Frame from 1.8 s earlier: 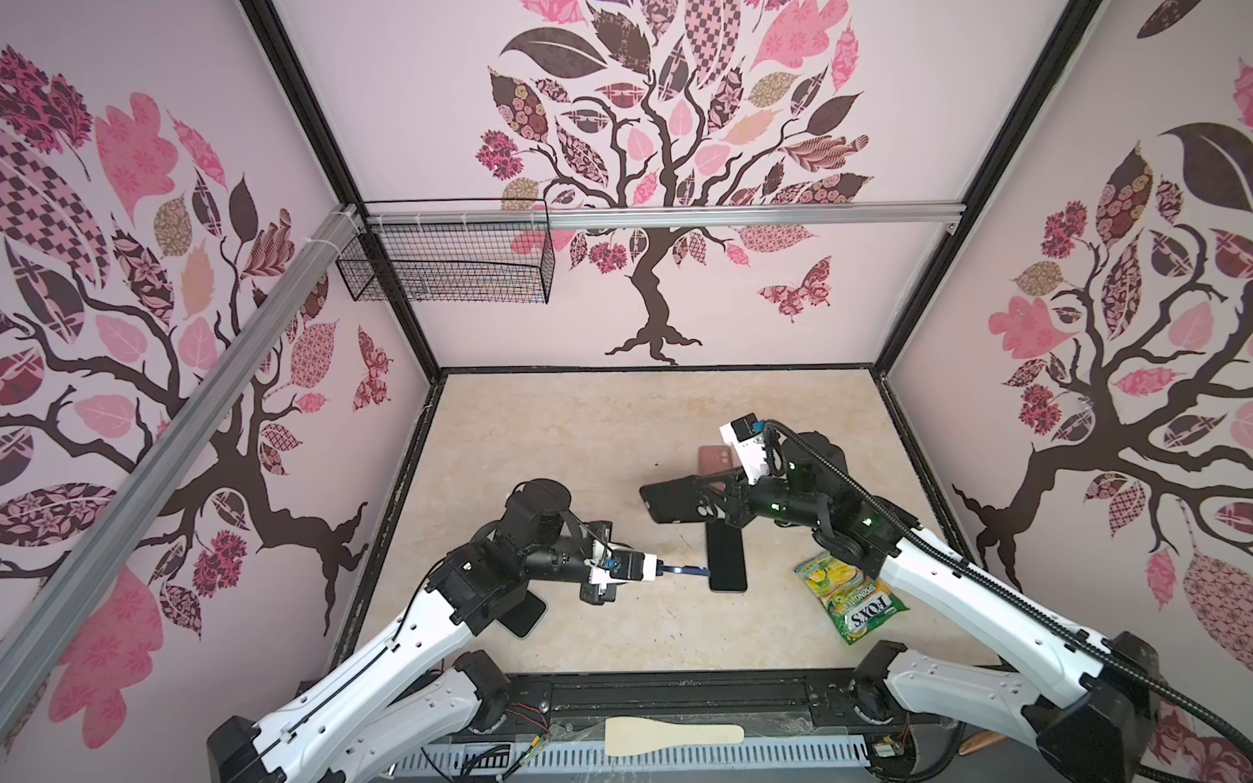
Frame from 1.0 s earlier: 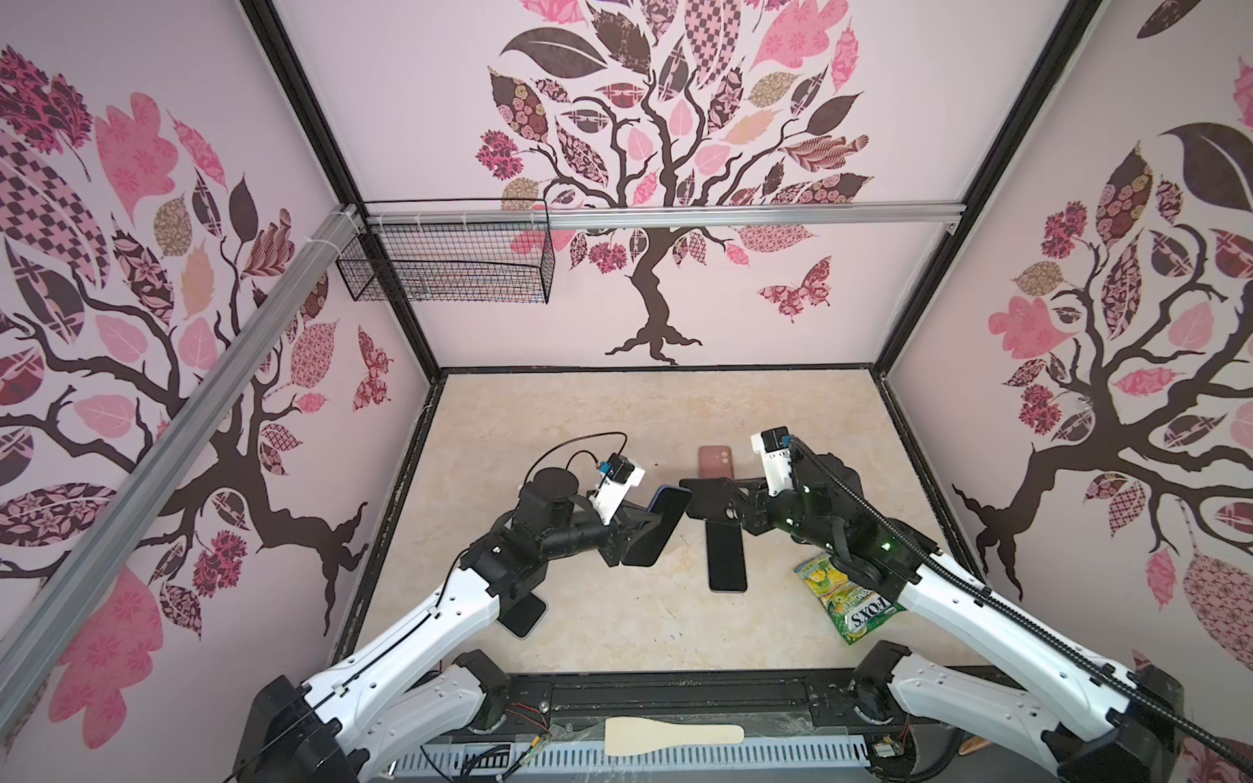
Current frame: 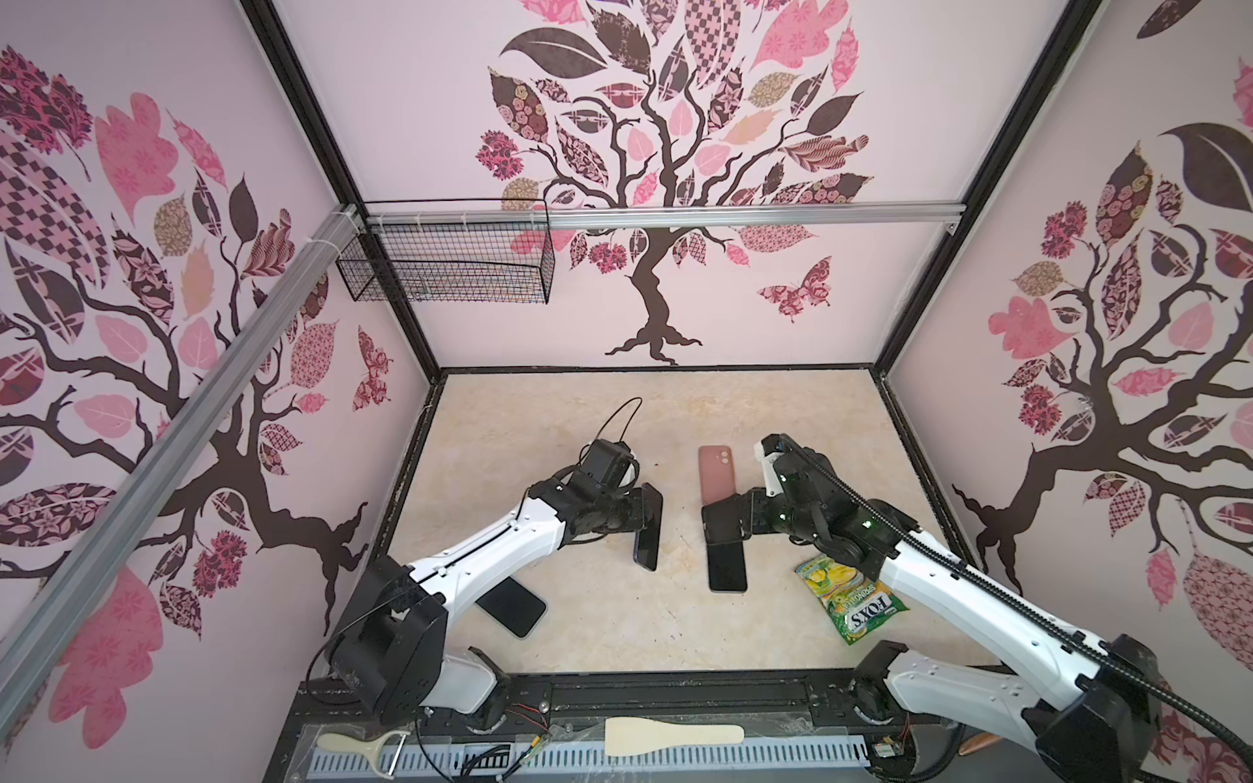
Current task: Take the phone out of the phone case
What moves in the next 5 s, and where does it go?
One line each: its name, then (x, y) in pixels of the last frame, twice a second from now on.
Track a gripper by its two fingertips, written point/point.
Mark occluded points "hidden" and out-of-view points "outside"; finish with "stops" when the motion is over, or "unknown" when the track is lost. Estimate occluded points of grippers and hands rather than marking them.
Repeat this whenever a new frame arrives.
black phone case: (732, 519) (738, 517) (730, 531) (725, 536) (724, 536) (723, 540) (721, 542) (720, 544) (720, 544) (719, 528) (711, 525)
black phone with dark blue edges: (648, 527) (671, 529) (670, 537) (670, 543) stops
robot's left gripper: (645, 514)/(648, 514) (667, 515)/(670, 514) (667, 525)/(669, 524) (665, 532)/(667, 531) (666, 534)/(668, 532) (665, 537)/(668, 536) (666, 537)/(668, 536) (662, 542)/(670, 538) (654, 545)/(671, 536) (629, 544)/(654, 536) (647, 496)/(675, 509)
robot's right gripper: (738, 501)/(741, 501) (761, 495)/(763, 496) (751, 519)/(753, 520) (749, 513)/(751, 514) (747, 516)/(748, 517) (746, 520)/(748, 521) (746, 522)/(747, 523) (745, 523)/(747, 524) (747, 525)/(748, 526) (742, 511)/(743, 512) (724, 496)/(725, 497)

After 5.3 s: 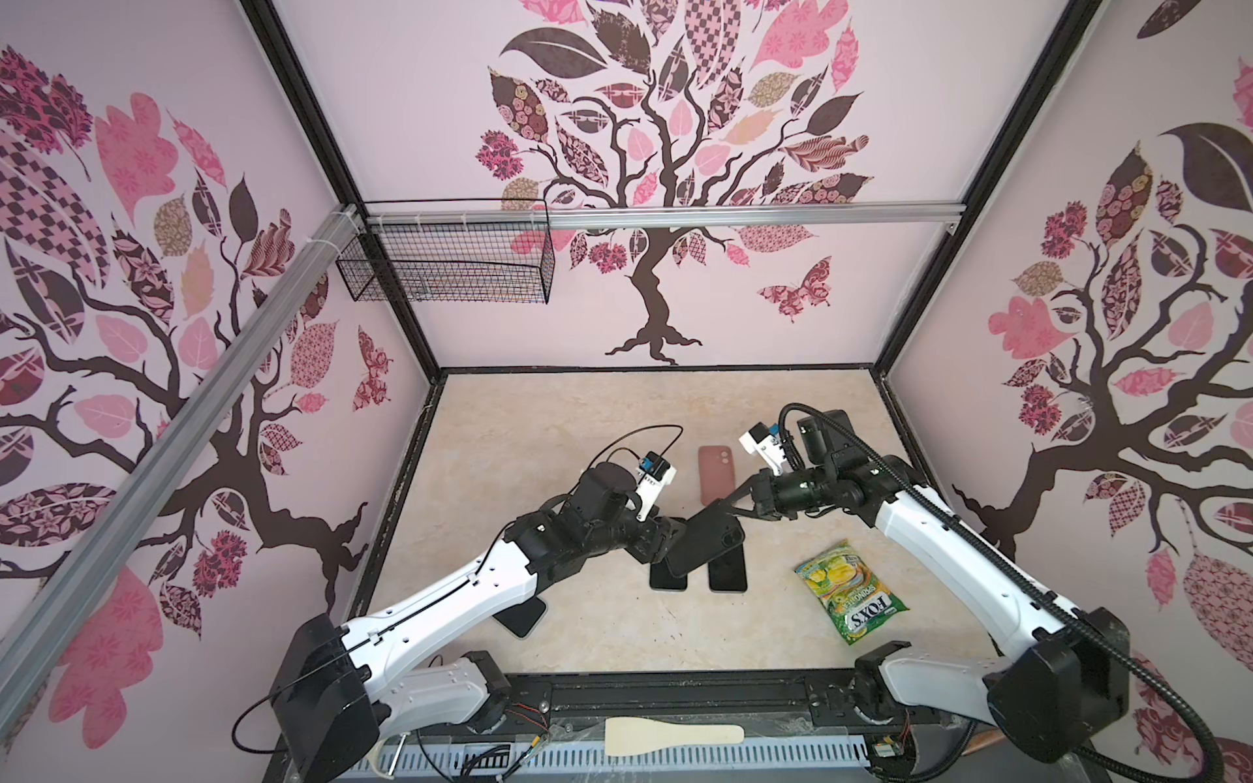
black phone case: (703, 538) (703, 546) (704, 551) (697, 539) (682, 509) (678, 486) (676, 472) (675, 471) (671, 474) stops
robot's left gripper: (658, 510)/(684, 529) (682, 525)/(696, 538) (692, 532)/(695, 535) (683, 528)/(684, 528) (658, 493)/(658, 493) (662, 474)/(663, 474) (653, 460)/(654, 460) (653, 463)/(654, 463) (649, 466)/(650, 466) (645, 470)/(652, 470) (624, 435)/(642, 434)
robot's right gripper: (722, 507)/(723, 507) (720, 513)/(721, 514) (720, 518)/(721, 518) (718, 497)/(735, 500) (734, 479)/(772, 487) (752, 469)/(792, 471) (743, 468)/(782, 468) (744, 468)/(782, 468) (745, 471)/(783, 471) (744, 473)/(782, 472) (718, 495)/(755, 490)

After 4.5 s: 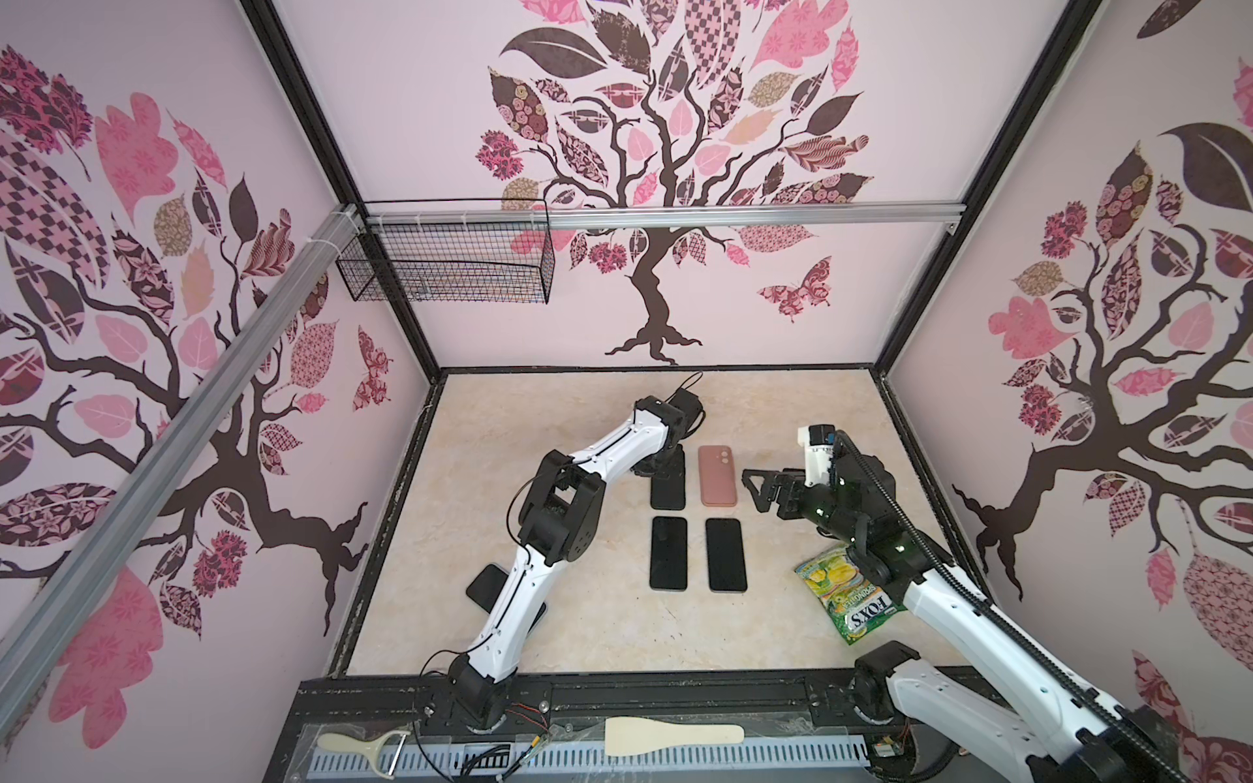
phone in pale blue case: (505, 599) (505, 599) (505, 599) (505, 599) (505, 599) (505, 599) (506, 599) (513, 599) (547, 592) (604, 572) (610, 559)
robot's left gripper: (645, 470)/(652, 470) (624, 435)/(642, 434) (518, 464)/(538, 457) (455, 499)/(476, 481) (424, 522)/(453, 484) (417, 528)/(446, 488) (416, 528)/(446, 488) (417, 527)/(447, 487) (434, 518)/(468, 475) (520, 526)/(551, 497) (576, 557)/(599, 537)
robot's right gripper: (744, 473)/(782, 472) (718, 495)/(755, 490) (620, 560)/(658, 534) (526, 620)/(563, 578) (498, 631)/(533, 586) (494, 632)/(527, 586) (499, 631)/(530, 585) (505, 628)/(531, 589) (543, 623)/(569, 590) (600, 591)/(632, 577) (594, 573)/(623, 569)

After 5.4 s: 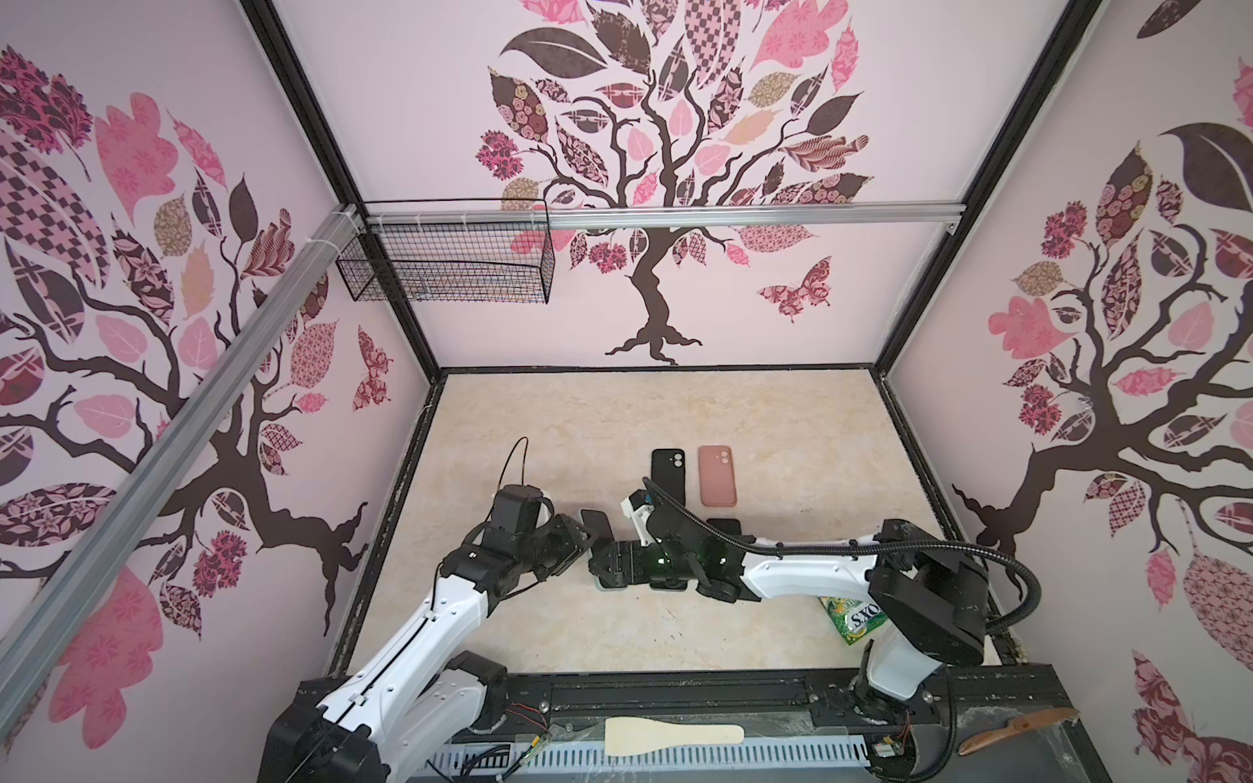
phone in pale blue case: (605, 548) (604, 544) (605, 531) (611, 503) (637, 503) (664, 513) (668, 499) (668, 493) (669, 493) (670, 498) (670, 507)
robot's left gripper: (585, 546)/(597, 535) (595, 540)/(601, 535) (595, 541)/(598, 538) (605, 498)/(609, 497) (635, 496)/(638, 497) (657, 506)/(658, 508) (661, 490)/(662, 492) (661, 486)/(662, 488) (661, 487)/(662, 490) (662, 489)/(663, 491) (662, 503)/(663, 506)
robot's right gripper: (591, 562)/(618, 560) (593, 553)/(619, 555) (594, 552)/(624, 550) (646, 523)/(685, 506) (702, 478)/(724, 464) (691, 488)/(690, 472) (680, 519)/(676, 503) (676, 525)/(672, 516) (674, 525)/(671, 516) (672, 531)/(668, 519) (680, 512)/(678, 496)

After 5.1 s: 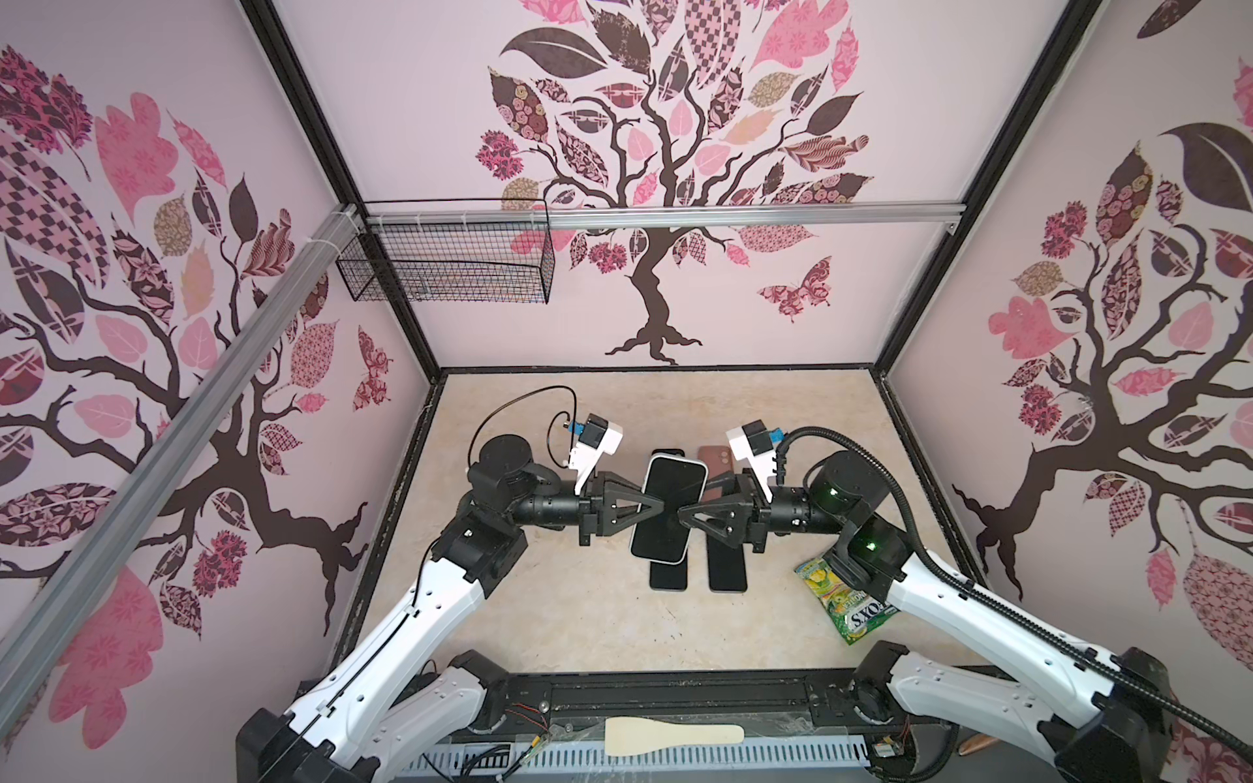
phone in pale blue case: (670, 509) (668, 520) (670, 524) (682, 502) (693, 487) (703, 482) (708, 481) (702, 486) (684, 485) (674, 487) (678, 507)
robot's right gripper: (680, 511)/(678, 496) (683, 496)/(681, 476) (680, 497)/(680, 491) (699, 473)/(698, 468) (725, 457)/(723, 453) (738, 455)/(737, 452) (743, 455)/(742, 451) (742, 471)/(744, 445) (719, 463)/(754, 442) (727, 469)/(748, 447) (726, 491)/(732, 464)

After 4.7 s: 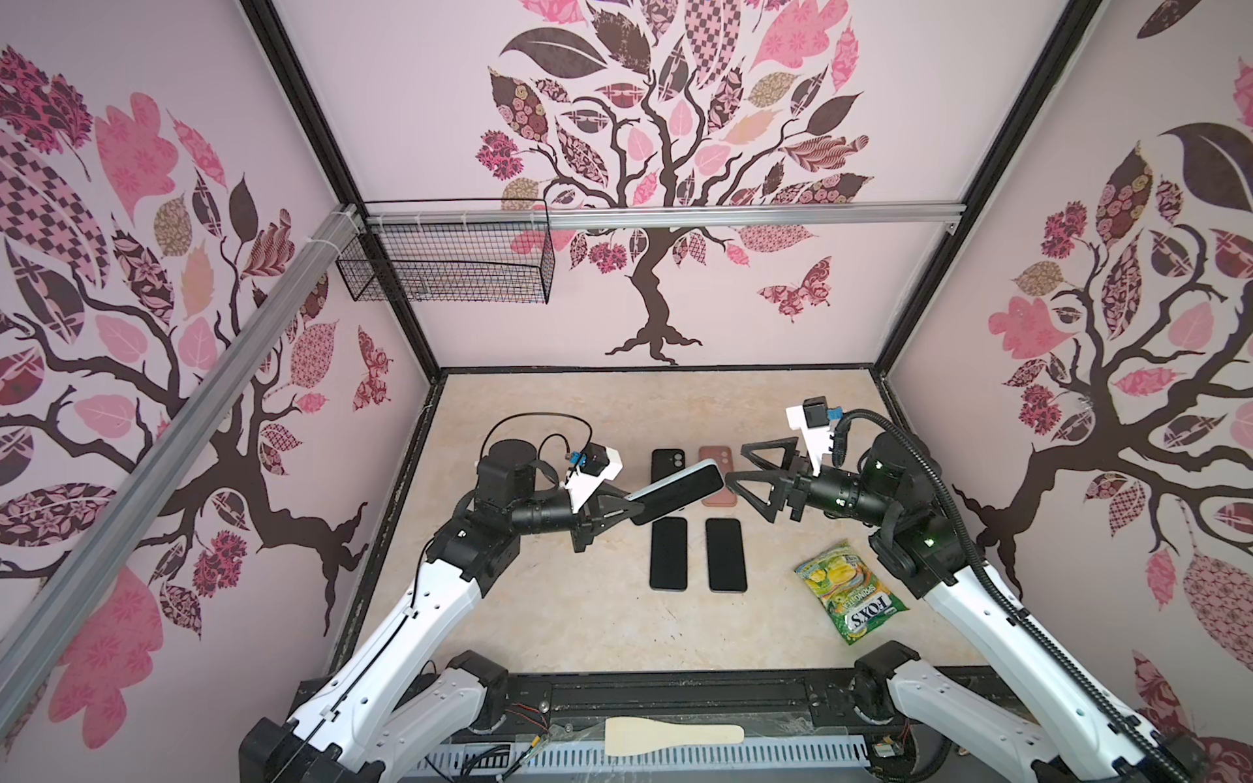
phone in pale blue case: (673, 491) (681, 517) (683, 525) (683, 527) (682, 524) (680, 521) (678, 522) (674, 521) (670, 519) stops
robot's left gripper: (640, 501)/(642, 506) (644, 521)/(645, 527) (646, 527)/(646, 533) (645, 528)/(646, 533) (646, 525)/(646, 531) (645, 522)/(645, 527) stops
robot's right gripper: (726, 476)/(742, 450) (720, 504)/(721, 481) (717, 503)/(718, 479) (714, 497)/(715, 480) (714, 500)/(714, 484) (714, 496)/(713, 490) (710, 496)/(710, 491) (705, 491)/(704, 490) (719, 470)/(721, 469) (717, 503)/(719, 471) (709, 502)/(709, 488)

